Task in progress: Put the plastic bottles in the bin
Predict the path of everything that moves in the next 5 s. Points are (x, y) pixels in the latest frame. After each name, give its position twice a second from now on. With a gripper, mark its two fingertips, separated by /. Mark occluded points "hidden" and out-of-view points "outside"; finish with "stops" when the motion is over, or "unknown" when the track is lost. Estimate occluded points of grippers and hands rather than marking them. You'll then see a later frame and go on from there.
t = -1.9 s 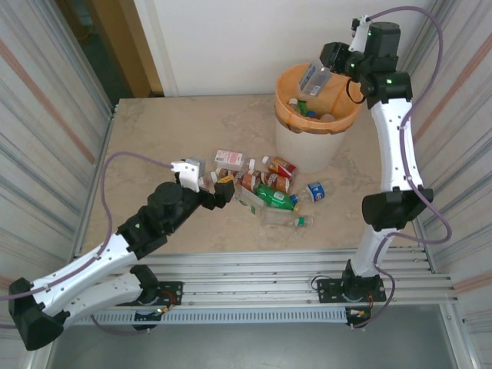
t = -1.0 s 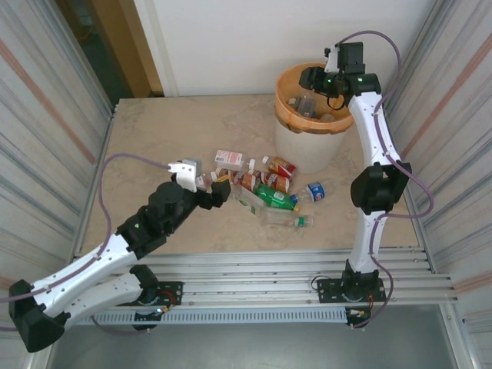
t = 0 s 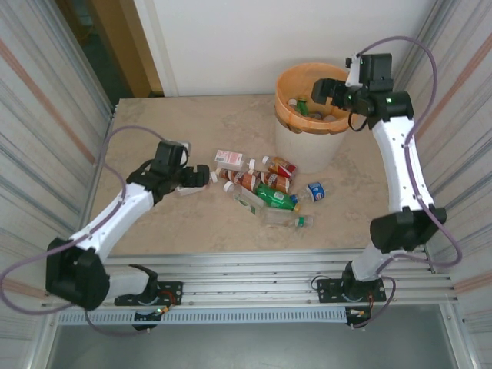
clear bottle with purple label: (192, 183) (192, 183) (192, 183) (191, 184) (191, 183) (189, 183) (189, 184) (190, 175) (203, 159) (229, 152) (235, 152)
robot's left gripper: (177, 171)/(204, 173) (182, 166)/(205, 177) (185, 168)/(204, 183) (183, 172)/(202, 186) (182, 176)/(201, 189) (177, 184)/(195, 196) (178, 186)/(193, 196) (179, 189)/(192, 196) (198, 164)/(213, 172) (227, 159)/(242, 167) (234, 158)/(248, 167)
robot's right gripper: (318, 91)/(346, 97) (334, 121)/(365, 127) (337, 123)/(368, 129) (336, 122)/(367, 128) (334, 122)/(365, 127) (333, 121)/(364, 127) (333, 121)/(364, 126) (328, 123)/(358, 128) (285, 135)/(310, 135) (246, 148)/(264, 146) (232, 152)/(245, 151)

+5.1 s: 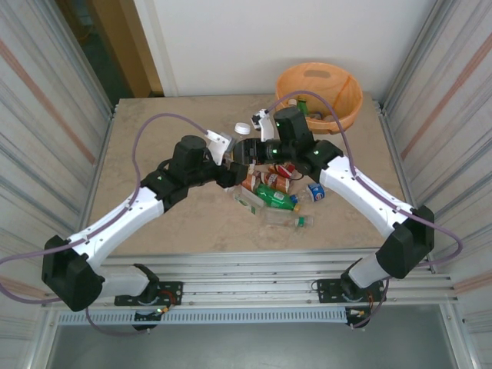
clear bottle with purple label: (235, 152) (242, 146) (290, 94) (308, 87) (315, 94) (323, 99) (329, 103) stops
robot's left gripper: (235, 159)/(248, 168) (229, 157)/(250, 172) (206, 152)/(232, 164) (193, 155)/(220, 160) (189, 158)/(217, 160) (190, 166)/(217, 163) (203, 181)/(228, 174) (223, 199)/(247, 190) (230, 200)/(254, 191) (233, 202)/(255, 195) (230, 206)/(248, 201)
robot's right gripper: (232, 152)/(242, 151) (237, 149)/(245, 148) (281, 96)/(291, 96) (323, 69)/(332, 72) (314, 90)/(323, 94) (313, 83)/(328, 88) (318, 87)/(342, 93) (329, 124)/(358, 130) (329, 129)/(359, 135) (326, 130)/(355, 135) (323, 130)/(353, 135)

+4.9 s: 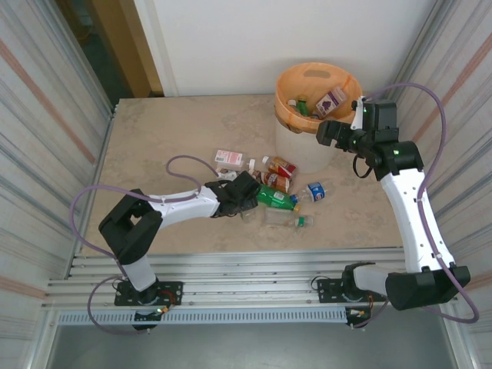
clear bottle with green-white label: (242, 200) (236, 200) (228, 200) (222, 184) (233, 170) (246, 159) (255, 145) (276, 121) (316, 86) (318, 91) (309, 102)
robot's left gripper: (230, 205)/(250, 200) (229, 209)/(244, 205) (225, 209)/(234, 207) (218, 189)/(228, 189) (234, 173)/(242, 178) (245, 168)/(252, 174) (239, 163)/(255, 175) (218, 155)/(242, 170) (212, 159)/(238, 172) (215, 160)/(240, 174) (224, 165)/(248, 180)
robot's right gripper: (324, 130)/(353, 136) (322, 131)/(351, 135) (320, 130)/(349, 135) (309, 130)/(334, 134) (262, 141)/(278, 140) (237, 147)/(250, 145) (236, 145)/(244, 144) (273, 94)/(282, 94) (333, 47)/(343, 50) (325, 71)/(333, 75) (307, 84)/(316, 87)

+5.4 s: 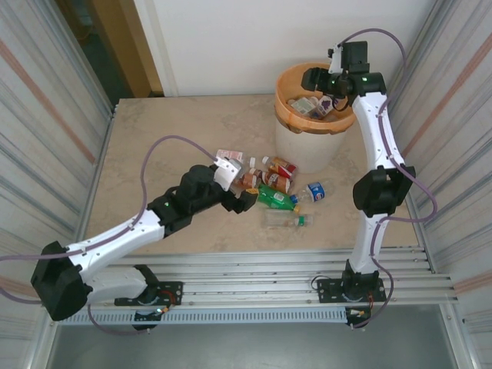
clear bottle with green neck band: (286, 218) (286, 218) (286, 218) (286, 218) (287, 220) (289, 221) (277, 200) (264, 176) (257, 164) (258, 152) (302, 98)
robot's left gripper: (235, 171)/(256, 191) (266, 190)/(278, 216) (275, 202)/(282, 227) (273, 207)/(278, 229) (273, 215)/(277, 235) (276, 220)/(280, 236) (277, 210)/(283, 227) (253, 183)/(265, 195) (252, 174)/(265, 185) (244, 167)/(265, 184) (227, 167)/(250, 183)
robot's right gripper: (306, 81)/(325, 86) (322, 87)/(350, 93) (345, 132)/(375, 142) (344, 141)/(373, 152) (343, 140)/(372, 150) (343, 140)/(371, 150) (339, 138)/(366, 148) (296, 136)/(313, 139) (250, 152)/(260, 152) (253, 140)/(260, 140) (311, 72)/(321, 74)

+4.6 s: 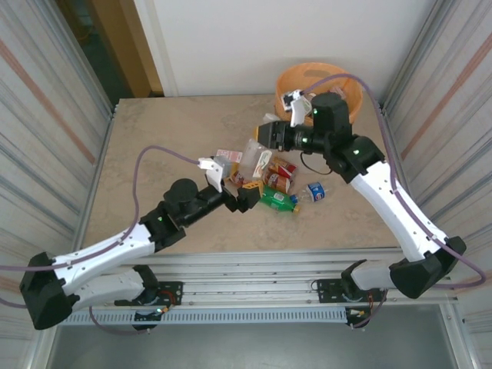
clear bottle with green neck band: (259, 149) (308, 94) (324, 89) (323, 106) (322, 108) (327, 110) stops
brown coffee bottle: (239, 178) (239, 178) (239, 178) (239, 178) (239, 178) (239, 178) (239, 178) (239, 178) (239, 180) (235, 182) (227, 186)
robot's left gripper: (240, 166)/(261, 183) (226, 167)/(249, 183) (220, 167)/(245, 181) (214, 169)/(240, 180) (208, 170)/(234, 178) (198, 173)/(224, 174) (199, 178)/(223, 169) (218, 182)/(240, 168) (229, 183)/(248, 171) (230, 190)/(246, 179) (225, 195)/(237, 187)
robot's right gripper: (256, 131)/(264, 131) (320, 64)/(330, 66) (327, 70)/(337, 73) (317, 93)/(327, 95) (313, 91)/(335, 93) (315, 81)/(344, 84) (329, 123)/(361, 126) (337, 136)/(369, 142) (337, 138)/(369, 144) (335, 138)/(367, 144) (333, 137)/(364, 143)

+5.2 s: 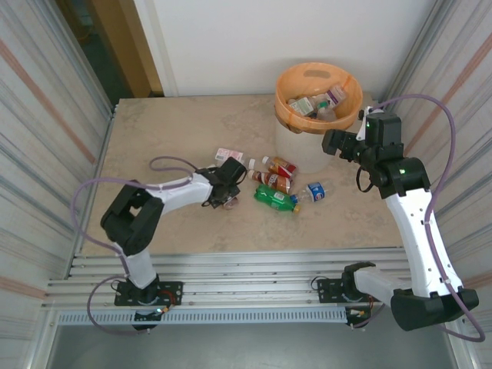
brown coffee bottle: (223, 188) (211, 174) (224, 168) (232, 165) (233, 161) (255, 134) (306, 80) (314, 89) (307, 100) (308, 106) (311, 110)
robot's left gripper: (219, 198)/(230, 190) (208, 182)/(222, 179) (223, 175)/(234, 180) (233, 175)/(244, 182) (232, 171)/(245, 179) (223, 167)/(244, 180) (215, 166)/(237, 178) (209, 166)/(232, 176) (204, 170)/(228, 176) (200, 171)/(225, 174) (193, 172)/(218, 166)
robot's right gripper: (331, 137)/(362, 143) (299, 138)/(327, 140) (243, 144)/(263, 141) (228, 149)/(243, 148) (226, 153)/(234, 152) (249, 109)/(257, 109) (320, 45)/(329, 48) (321, 69)/(329, 73) (302, 82)/(312, 85) (302, 81)/(323, 87) (319, 82)/(347, 88)

